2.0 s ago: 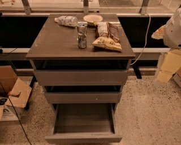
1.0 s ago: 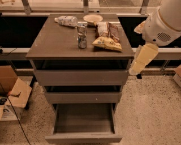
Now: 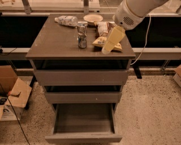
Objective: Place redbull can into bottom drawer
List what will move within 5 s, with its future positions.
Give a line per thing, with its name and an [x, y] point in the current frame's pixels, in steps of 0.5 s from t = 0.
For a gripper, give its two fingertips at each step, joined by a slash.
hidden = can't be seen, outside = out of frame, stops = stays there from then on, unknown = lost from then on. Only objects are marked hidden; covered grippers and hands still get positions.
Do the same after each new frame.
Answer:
silver and blue Red Bull can: [82, 36] [82, 36] [82, 36] [82, 36] [82, 36] [82, 36] [82, 36] [81, 36] [81, 35] [81, 33] [82, 31]
robot gripper with yellow fingers: [105, 53]/[113, 18] [103, 52]/[111, 17] [90, 48]/[101, 16] [76, 43]/[88, 15] [66, 42]/[79, 16] [67, 40]/[81, 17] [68, 40]/[83, 19] [72, 38]/[80, 25] [74, 35]/[79, 25] [75, 33]/[80, 23] [77, 31]/[81, 20]

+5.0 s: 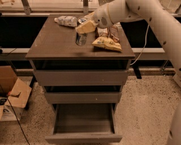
silver and blue Red Bull can: [82, 31] [90, 36] [98, 53] [99, 71] [92, 84] [91, 84] [90, 91] [91, 98] [93, 104] [94, 108] [92, 109]
robot gripper with yellow fingers: [77, 31]/[81, 20] [86, 37]/[89, 22] [93, 54]/[96, 40] [94, 72]/[97, 60] [87, 84]/[90, 74] [85, 85]/[89, 75] [85, 93]/[87, 82] [86, 100]/[88, 89] [88, 105]/[90, 95] [89, 108]/[91, 99] [88, 110]/[90, 101]

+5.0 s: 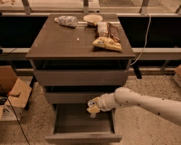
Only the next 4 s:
silver and blue Red Bull can: [92, 109] [92, 113] [92, 116] [92, 117] [91, 119] [92, 120] [92, 122] stops
robot gripper with yellow fingers: [88, 110]/[90, 101] [88, 114]/[90, 106] [87, 117]/[90, 109] [87, 118]/[90, 110] [87, 120]/[89, 112] [88, 121]/[90, 114] [88, 122]/[90, 117] [87, 124]/[93, 115] [85, 126]/[96, 112]

